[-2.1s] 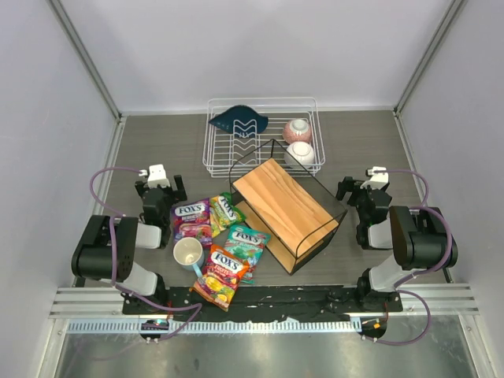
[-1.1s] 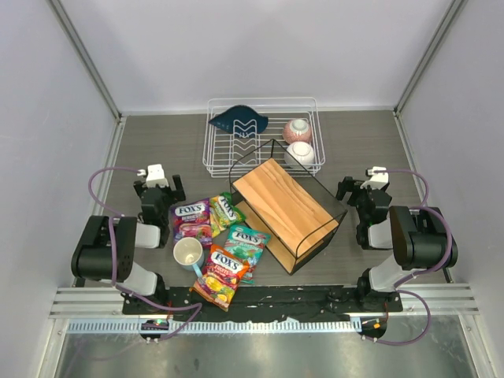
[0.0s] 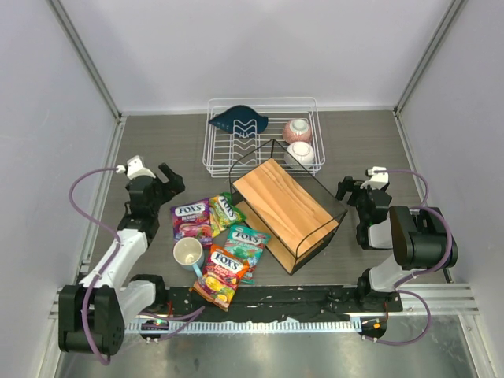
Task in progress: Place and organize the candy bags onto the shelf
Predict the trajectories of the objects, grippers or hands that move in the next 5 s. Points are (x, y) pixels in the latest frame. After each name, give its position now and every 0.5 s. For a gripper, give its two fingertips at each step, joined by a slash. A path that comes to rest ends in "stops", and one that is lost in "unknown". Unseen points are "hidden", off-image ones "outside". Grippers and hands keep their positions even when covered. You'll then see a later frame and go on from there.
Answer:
purple candy bag: (192, 225) (192, 225) (192, 225) (192, 225) (192, 225) (189, 224) (184, 221) (171, 205) (172, 200) (185, 197) (200, 205)
robot's left gripper: (158, 189)/(180, 177) (159, 218)/(179, 201) (165, 226)/(183, 207) (168, 227)/(184, 207) (171, 223)/(184, 207) (177, 216)/(179, 214) (176, 215)/(176, 215) (160, 191)/(160, 191) (161, 183)/(162, 183) (180, 181)/(180, 181) (194, 183)/(194, 183)

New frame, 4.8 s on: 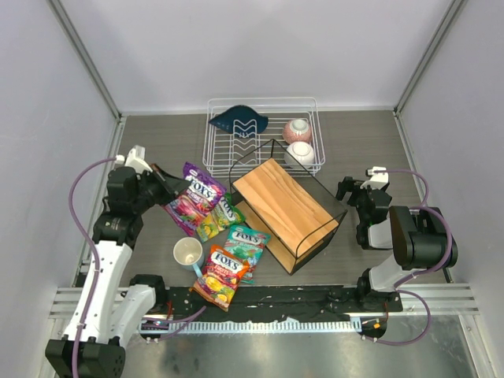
purple candy bag: (194, 198) (214, 218) (233, 229) (241, 229) stops
robot's left gripper: (189, 182)/(189, 182) (212, 200)/(212, 200) (231, 215)/(231, 215) (239, 211)/(239, 211) (229, 215)/(249, 205) (215, 215)/(236, 209) (222, 240)/(240, 242) (225, 267)/(249, 276) (218, 269)/(240, 276) (225, 274)/(247, 283) (228, 276)/(240, 281)

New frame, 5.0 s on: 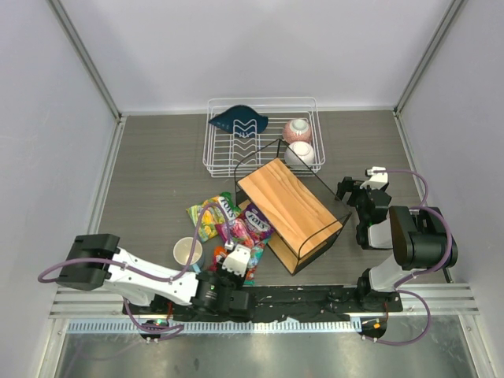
orange candy bag: (224, 276) (233, 268) (245, 252) (258, 225) (272, 201) (285, 207) (296, 213) (303, 219) stops
robot's left gripper: (229, 277)/(238, 281) (237, 278)/(237, 279) (243, 260)/(243, 260) (243, 217)/(243, 217) (279, 194)/(279, 195) (298, 203)/(298, 203) (307, 212)/(308, 212) (314, 215)/(317, 220) (303, 199)/(324, 225) (253, 200)/(281, 220) (227, 248)/(253, 260)

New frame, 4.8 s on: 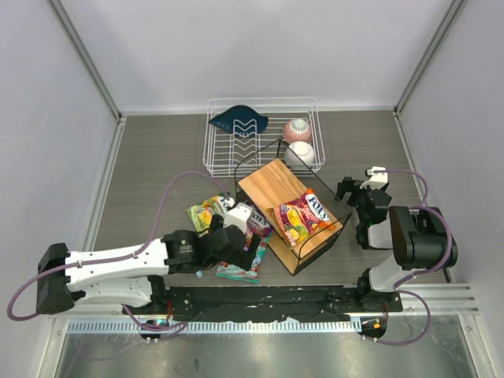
green and yellow candy bag: (214, 216) (214, 216) (214, 216) (214, 216) (214, 216) (214, 216) (214, 216) (215, 214) (212, 212) (199, 197) (198, 180)
robot's left gripper: (229, 241)/(255, 254) (235, 257)/(261, 268) (238, 256)/(264, 266) (215, 225)/(242, 227) (191, 209)/(214, 202) (190, 211)/(212, 201) (185, 216)/(208, 206) (193, 211)/(206, 205) (198, 206)/(200, 205) (179, 184)/(181, 183) (164, 167)/(166, 166)

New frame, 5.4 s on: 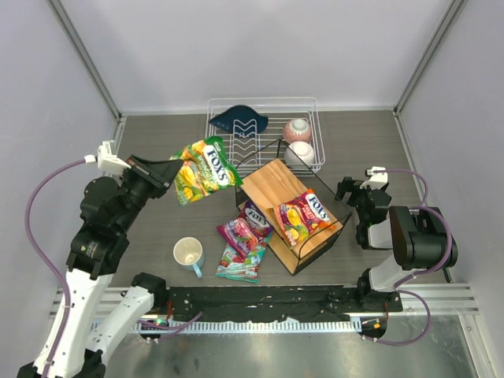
green and yellow candy bag: (204, 170) (242, 173) (267, 170) (280, 181) (280, 184) stops
robot's left gripper: (180, 161)/(181, 160) (236, 171)/(238, 170) (248, 160)/(250, 159) (260, 172)/(262, 170) (260, 175)/(262, 173) (252, 180)/(266, 167) (232, 185)/(253, 173) (257, 183)/(283, 198) (262, 166)/(279, 178) (278, 178)/(283, 183) (283, 183)/(283, 184)

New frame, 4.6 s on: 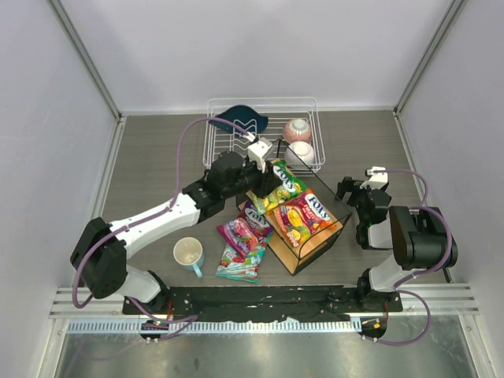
robot's left gripper: (280, 179)/(283, 182) (283, 183)/(284, 183) (284, 183)/(284, 184) (282, 183)/(283, 184) (284, 181)/(286, 182) (275, 180)/(278, 182) (278, 166)/(280, 167) (272, 167)/(274, 169) (270, 168)/(272, 169) (264, 170)/(268, 172) (261, 157)/(267, 160)
robot's right gripper: (340, 183)/(365, 185) (348, 170)/(374, 175) (368, 121)/(397, 130) (358, 123)/(385, 132) (356, 126)/(383, 133) (355, 130)/(382, 137) (354, 131)/(381, 138) (353, 132)/(380, 138) (352, 135)/(378, 141) (352, 137)/(378, 144) (361, 124)/(380, 129)

